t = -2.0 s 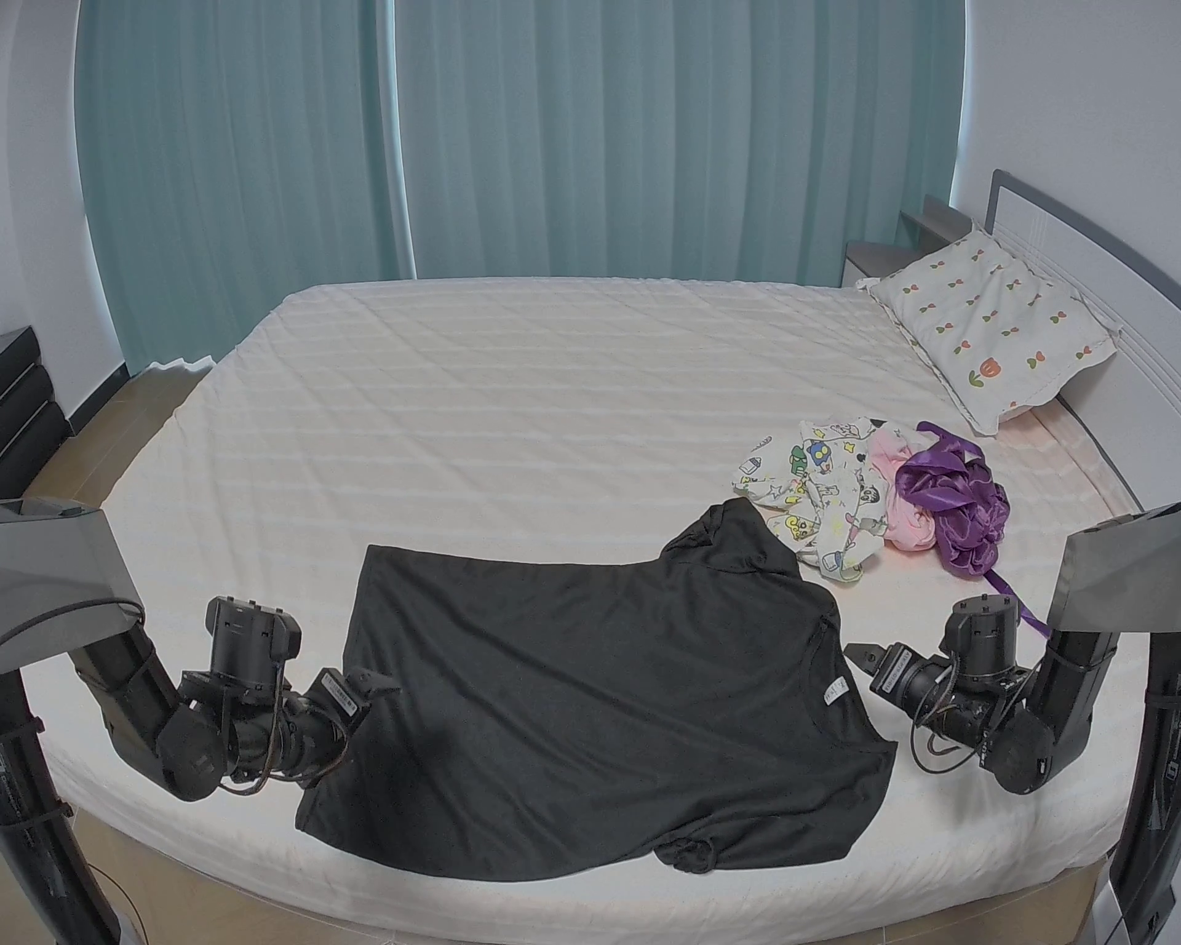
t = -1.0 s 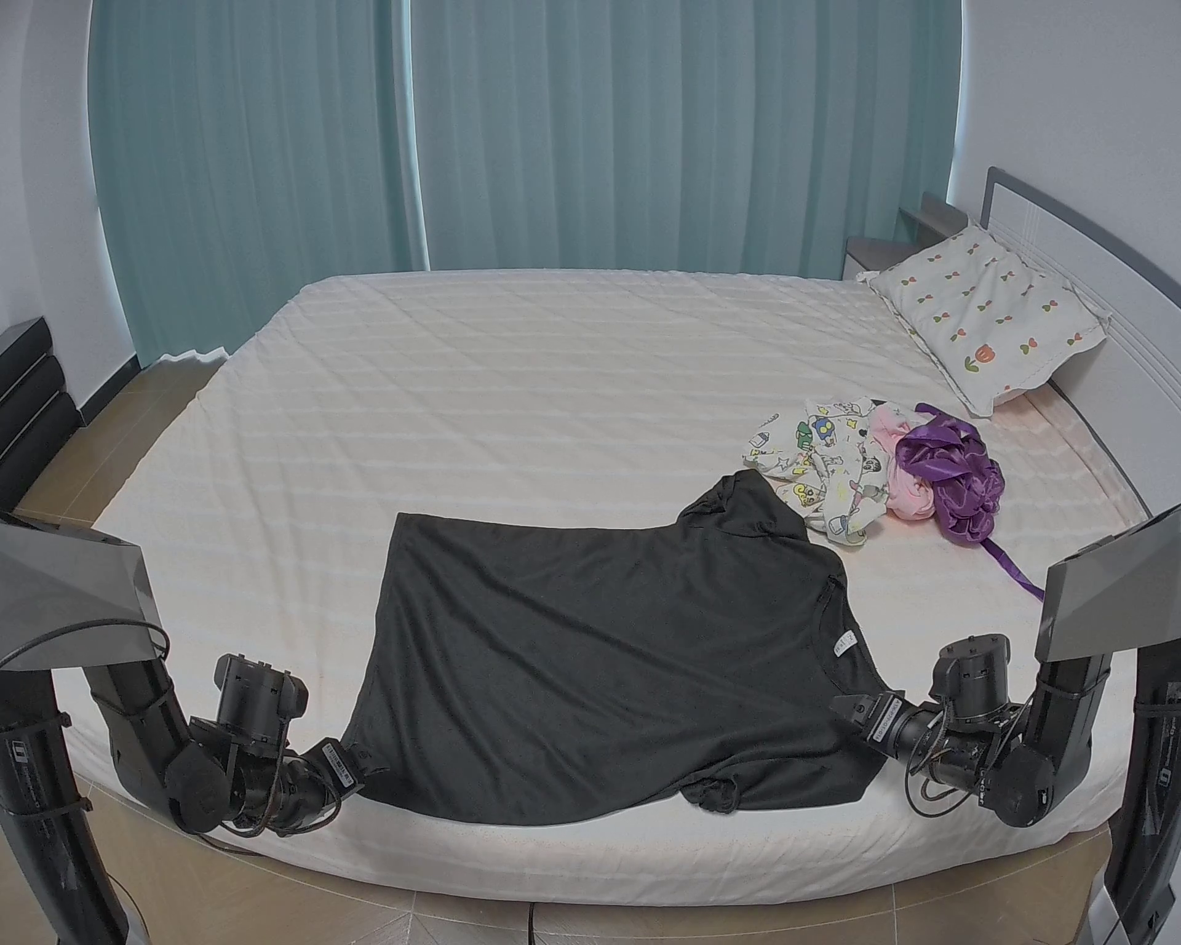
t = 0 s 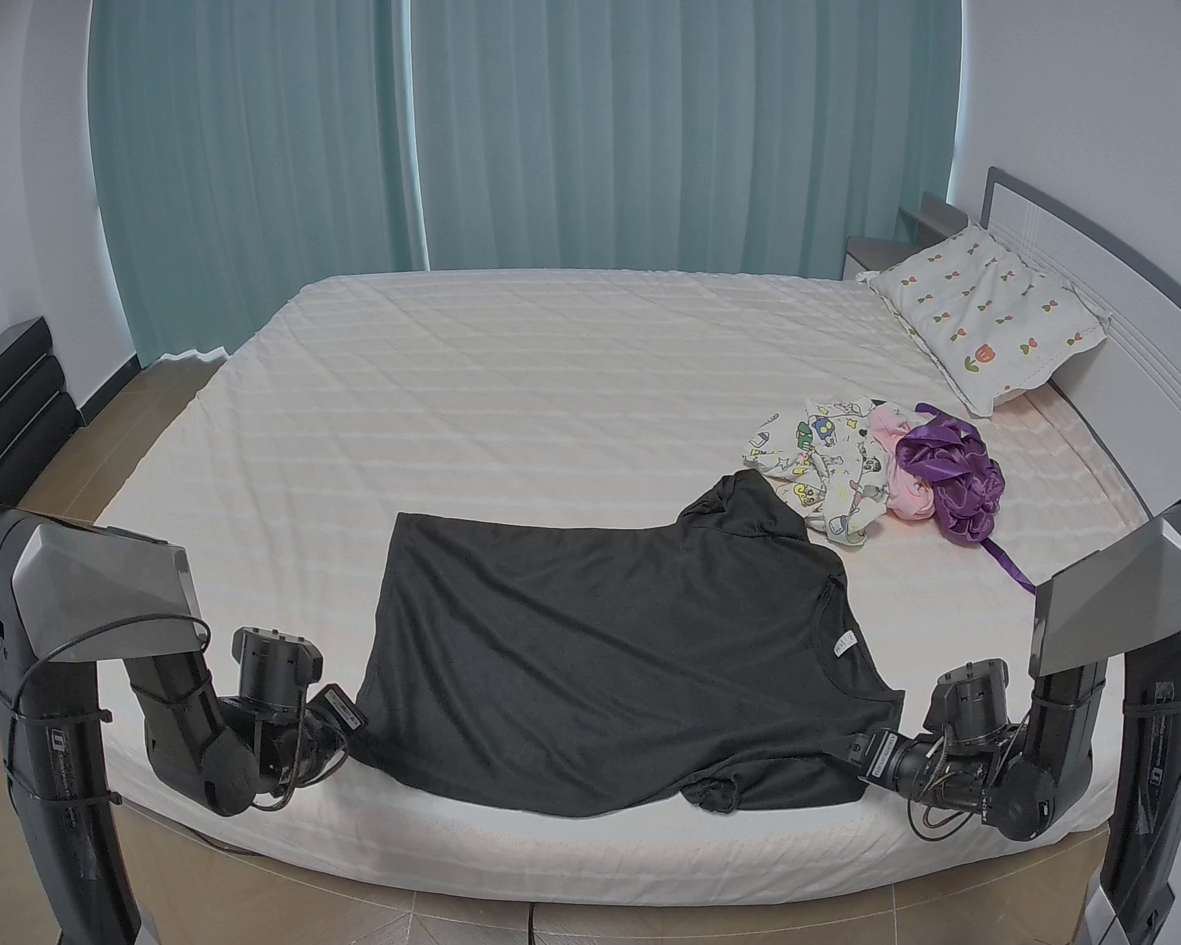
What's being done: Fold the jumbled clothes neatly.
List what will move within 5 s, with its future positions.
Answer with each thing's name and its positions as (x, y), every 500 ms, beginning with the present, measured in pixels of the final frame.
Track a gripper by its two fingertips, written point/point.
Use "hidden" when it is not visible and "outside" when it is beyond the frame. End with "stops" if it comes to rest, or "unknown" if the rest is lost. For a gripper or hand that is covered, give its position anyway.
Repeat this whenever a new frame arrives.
black T-shirt: (616, 659) (619, 647) (620, 640) (620, 639) (620, 639) (617, 636) (614, 626) stops
robot's left gripper: (344, 725)/(347, 723) (326, 683)/(328, 679) (319, 671)/(321, 667) (317, 673)/(319, 670) (317, 675)/(319, 671) (317, 674)/(319, 671) (311, 672)/(313, 668) (293, 659)/(295, 656) stops
robot's right gripper: (830, 744)/(889, 772) (819, 695)/(875, 725) (812, 615)/(863, 650) (804, 602)/(854, 637) (824, 662)/(876, 693) (832, 657)/(834, 658) (810, 593)/(813, 594) (777, 567)/(825, 599) (760, 611)/(810, 647) (731, 653)/(786, 686) (709, 658)/(768, 689)

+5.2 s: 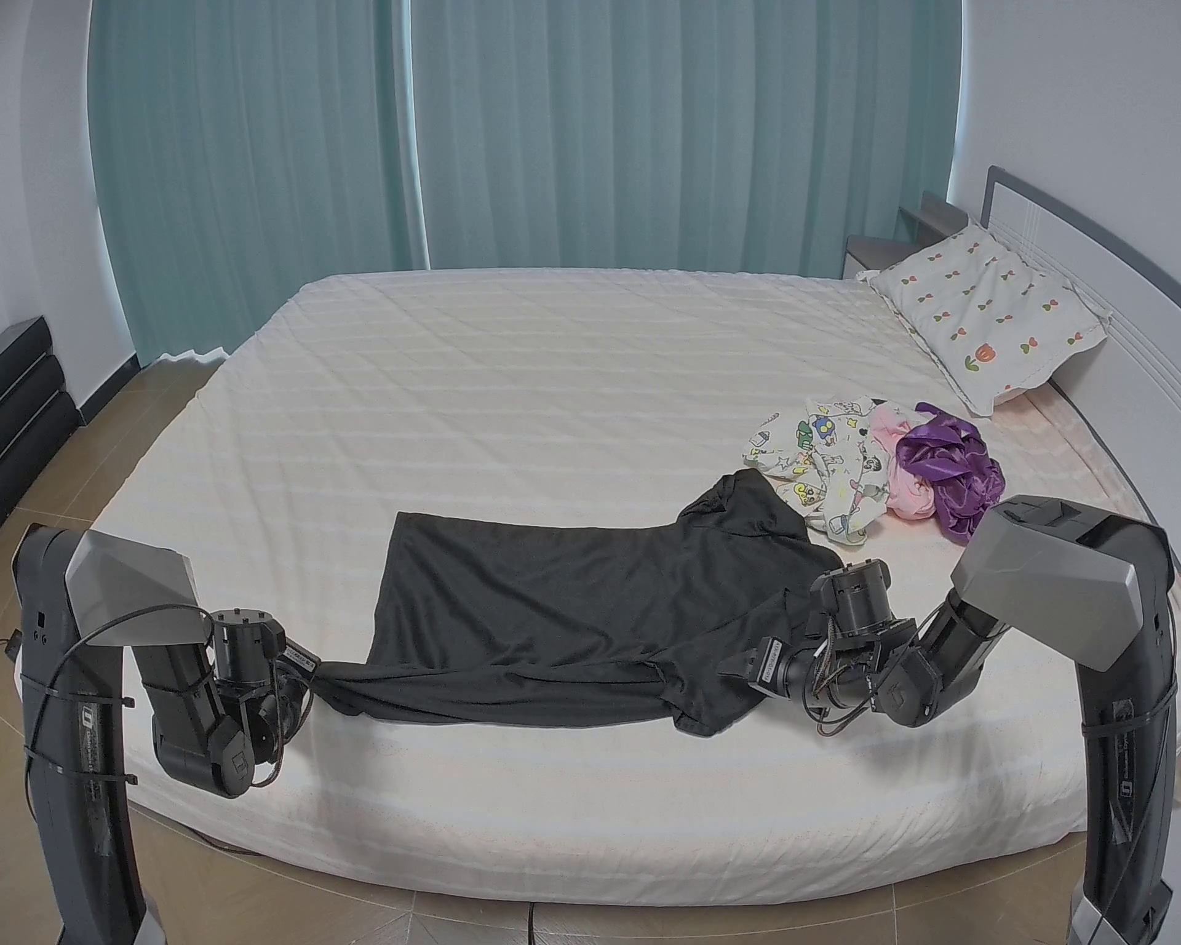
black T-shirt: (611, 620) (611, 620) (611, 620) (611, 620) (611, 623) (611, 640) (611, 659) (611, 669) (611, 675) (611, 671) (611, 660)
robot's left gripper: (295, 668)/(297, 664) (296, 669)/(297, 666) (297, 671)/(298, 667) (296, 670)/(297, 666) (296, 672)/(298, 668) (288, 689)/(291, 686) (300, 768)/(305, 767) (312, 792)/(316, 791) (317, 790)/(320, 789) (310, 767)/(314, 765) (312, 763)/(315, 761)
robot's right gripper: (723, 666)/(765, 688) (754, 690)/(757, 691) (716, 673)/(778, 700) (730, 684)/(750, 693) (763, 693)/(766, 695) (829, 728)/(833, 730) (864, 785)/(872, 786) (830, 747)/(904, 760) (802, 731)/(869, 740) (838, 683)/(841, 684) (811, 656)/(858, 667)

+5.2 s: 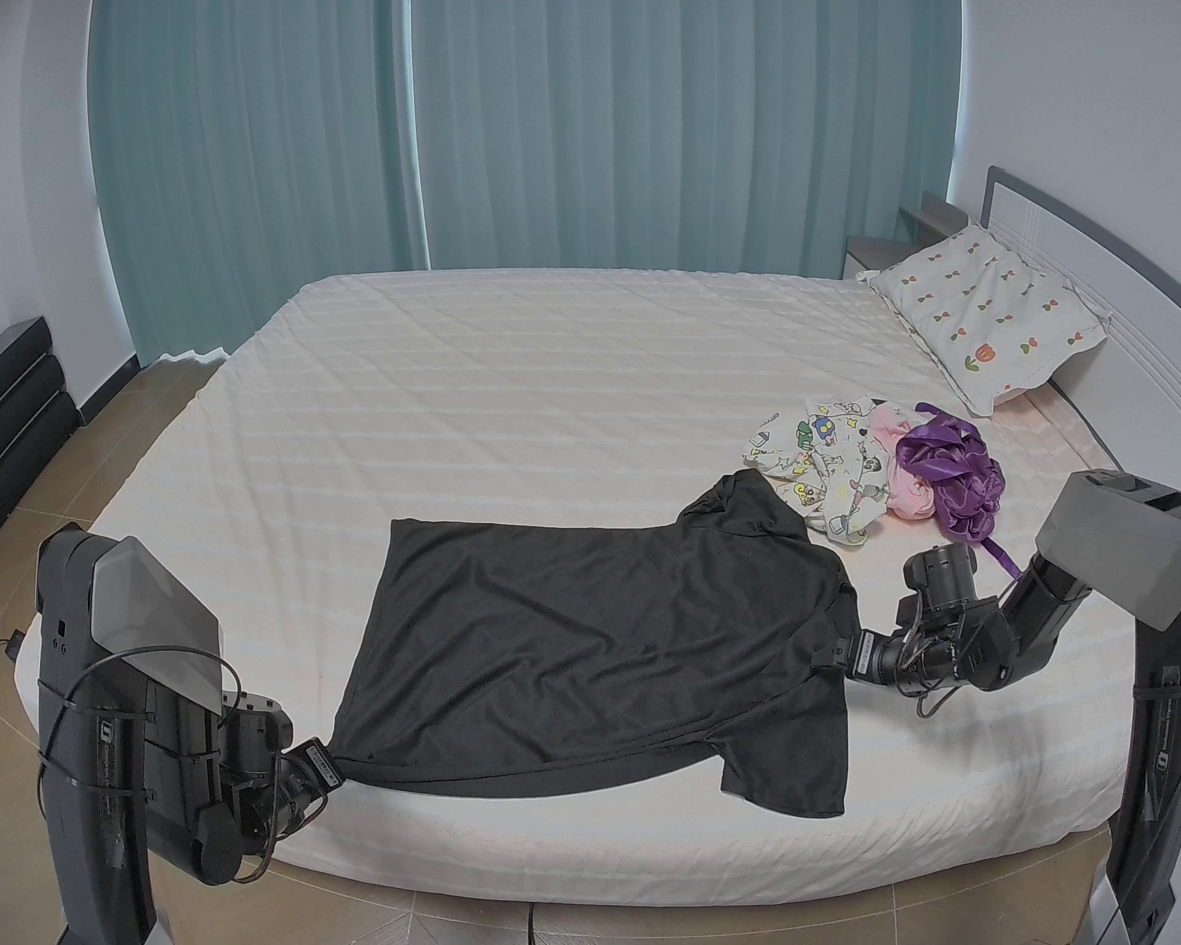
robot's left gripper: (313, 761)/(317, 760) (316, 766)/(319, 764) (315, 767)/(319, 765) (315, 767)/(318, 765) (300, 761)/(304, 759) (275, 704)/(279, 702) (271, 709)/(274, 707) (279, 761)/(283, 760) (287, 805)/(292, 804) (295, 773)/(299, 773) (305, 693)/(309, 692)
robot's right gripper: (815, 660)/(877, 680) (796, 744)/(862, 765) (782, 783)/(853, 797) (835, 797)/(839, 798) (892, 796)/(896, 797) (941, 753)/(944, 754) (981, 742)/(984, 743) (975, 754)/(978, 754) (962, 784)/(965, 784) (952, 753)/(956, 753) (933, 692)/(936, 693)

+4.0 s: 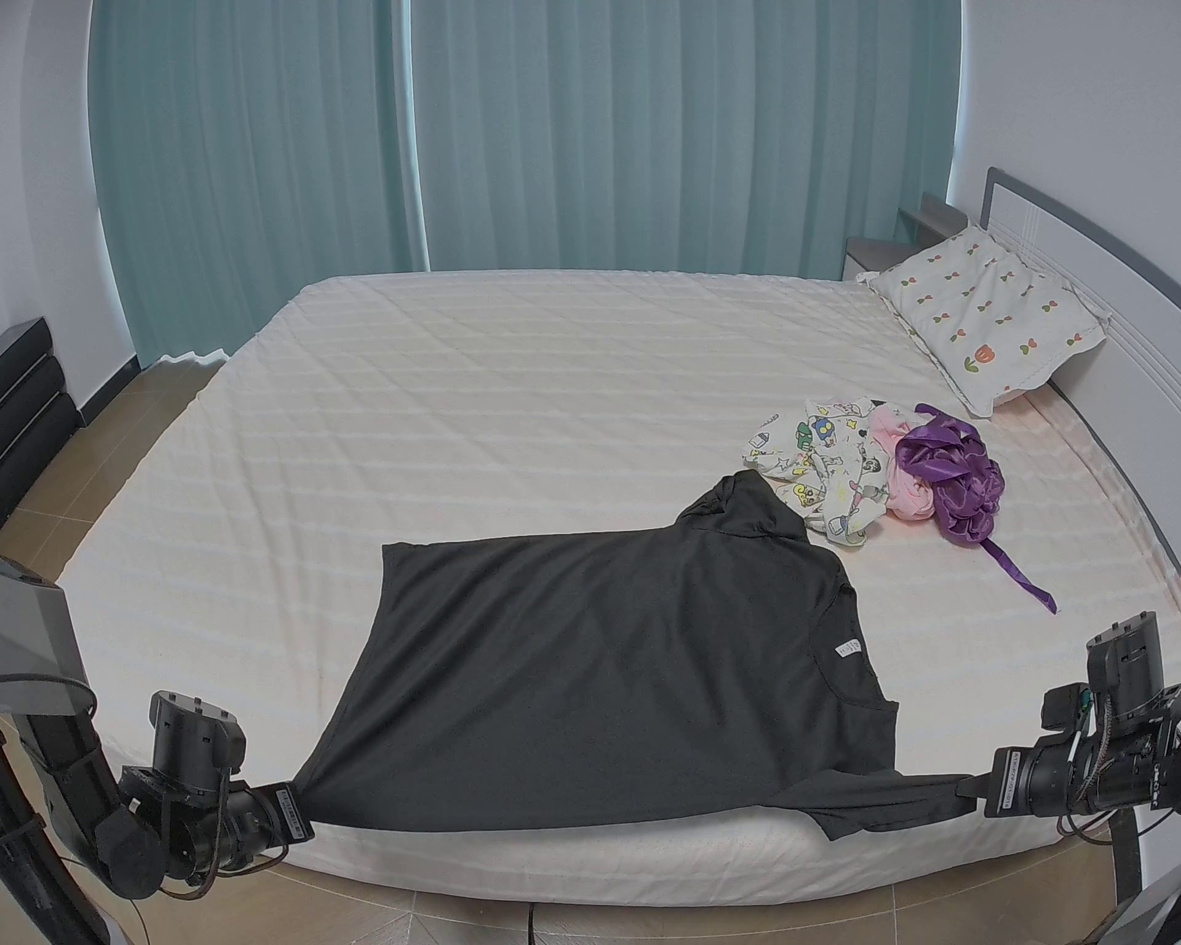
black T-shirt: (614, 675) (619, 669) (623, 662) (627, 655) stops
robot's left gripper: (287, 805)/(292, 804) (295, 773)/(299, 773) (305, 693)/(309, 692) (327, 668)/(331, 667) (344, 651)/(348, 650) (360, 636)/(363, 635) (339, 642)/(398, 619) (299, 653)/(361, 619) (311, 694)/(355, 634) (317, 713)/(356, 650) (317, 716)/(356, 654)
robot's right gripper: (962, 784)/(965, 784) (952, 753)/(956, 753) (933, 692)/(936, 693) (915, 657)/(918, 658) (900, 641)/(903, 642) (895, 637)/(898, 638) (887, 633)/(890, 634) (864, 622)/(907, 642) (828, 609)/(877, 665) (801, 636)/(852, 688) (824, 665)/(829, 669)

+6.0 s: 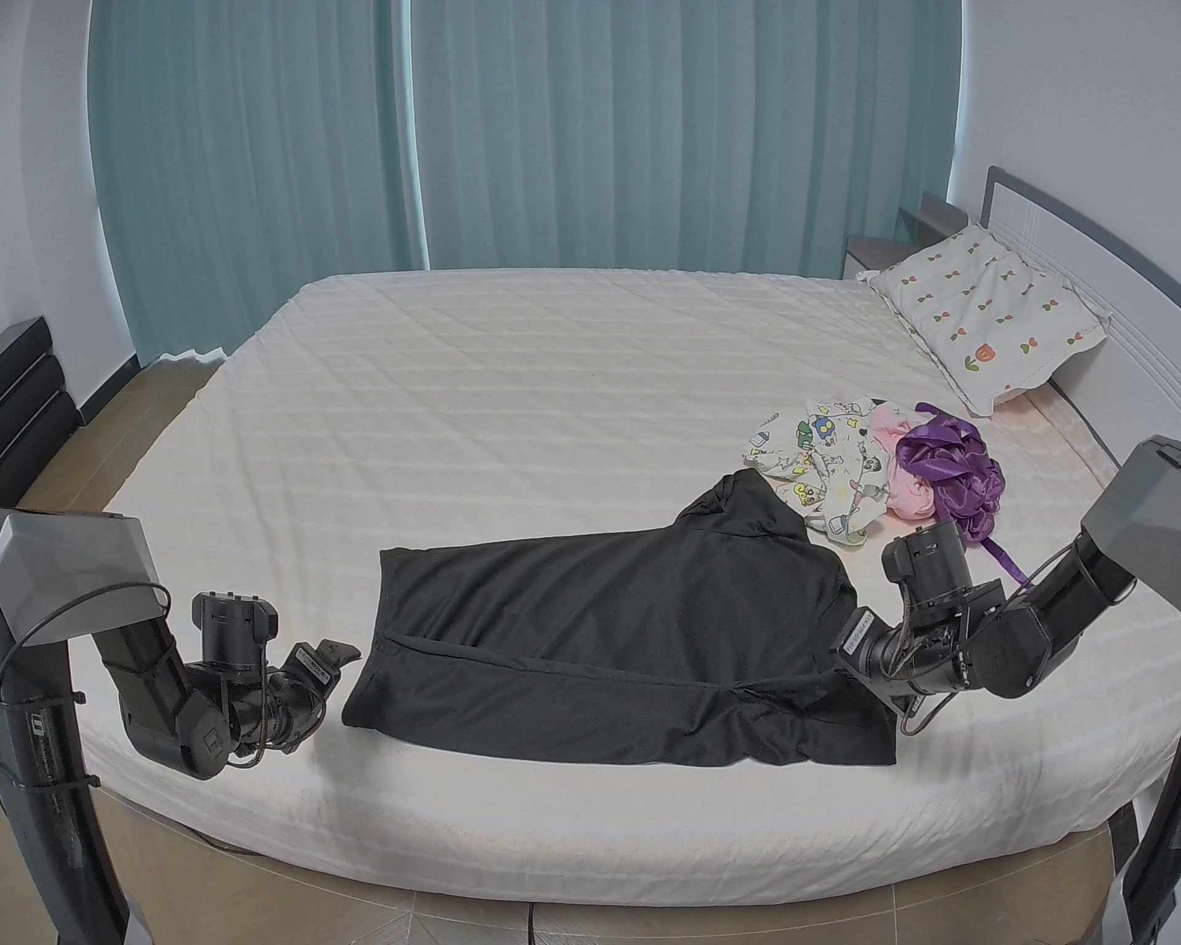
robot's left gripper: (317, 717)/(356, 654) (317, 717)/(357, 655) (317, 717)/(357, 655) (317, 718)/(357, 655) (314, 700)/(353, 636) (336, 670)/(385, 613) (366, 640)/(427, 608) (395, 635)/(399, 633) (367, 635)/(371, 633) (356, 641)/(360, 639) (328, 657)/(332, 655)
robot's right gripper: (839, 665)/(842, 668) (821, 723)/(871, 754) (824, 676)/(888, 718) (810, 668)/(869, 705) (847, 678)/(850, 680) (855, 669)/(858, 671) (856, 677)/(858, 679) (858, 675)/(861, 677) (879, 676)/(882, 678) (872, 663)/(875, 664) (875, 641)/(878, 643)

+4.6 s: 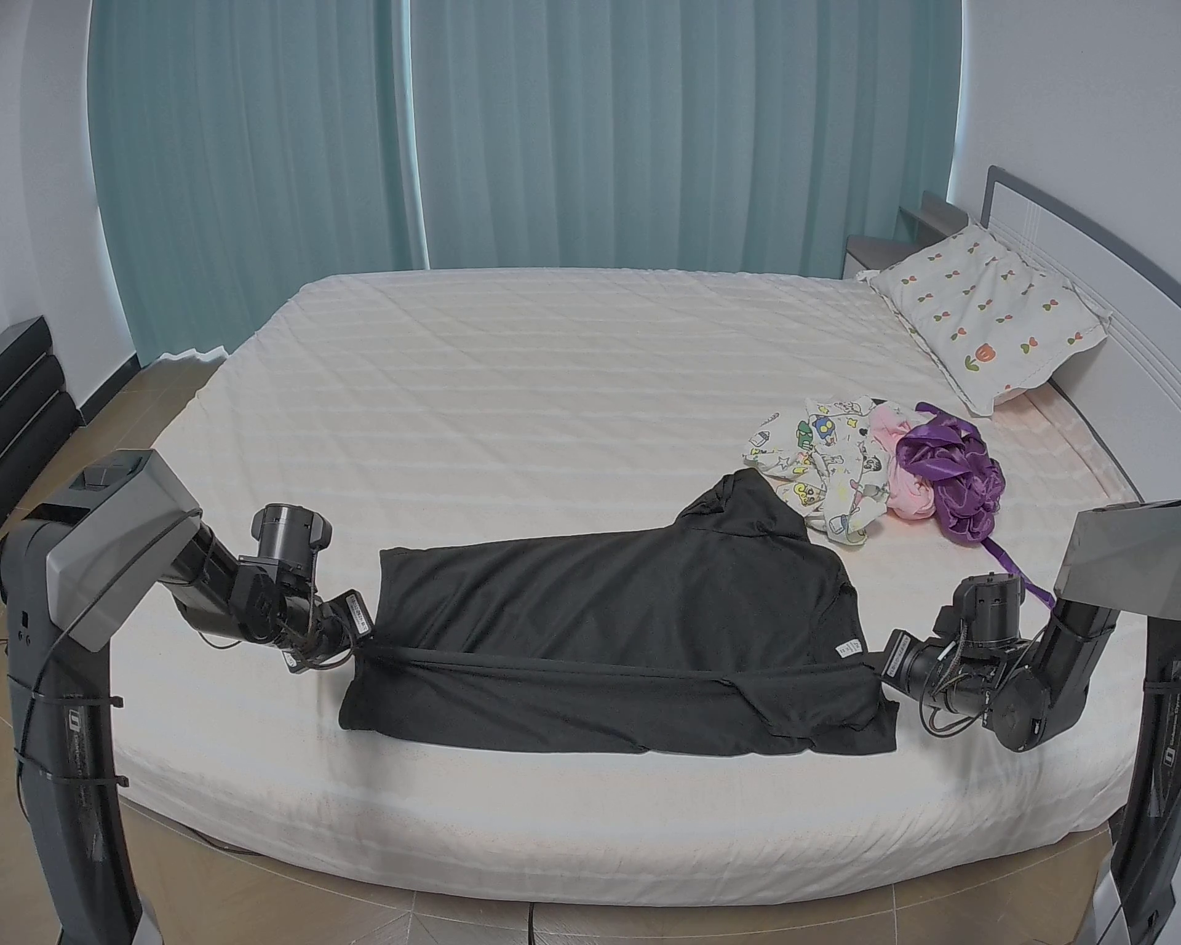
black T-shirt: (626, 644) (624, 644) (624, 645) (624, 645) (624, 646) (624, 646) (624, 646) (624, 646) (624, 646) (624, 658) (624, 702)
robot's left gripper: (352, 643)/(356, 641) (322, 663)/(325, 661) (309, 696)/(313, 694) (308, 692)/(313, 690) (331, 662)/(335, 660) (353, 659)/(357, 658) (364, 659)/(367, 658) (356, 662)/(385, 649) (318, 660)/(379, 619) (302, 696)/(350, 632) (296, 699)/(342, 632)
robot's right gripper: (871, 656)/(874, 658) (879, 641)/(882, 642) (903, 639)/(906, 640) (915, 652)/(917, 654) (895, 641)/(897, 643) (872, 642)/(874, 643) (862, 640)/(865, 641) (843, 638)/(875, 654) (860, 612)/(908, 640) (887, 615)/(933, 651) (887, 615)/(933, 651)

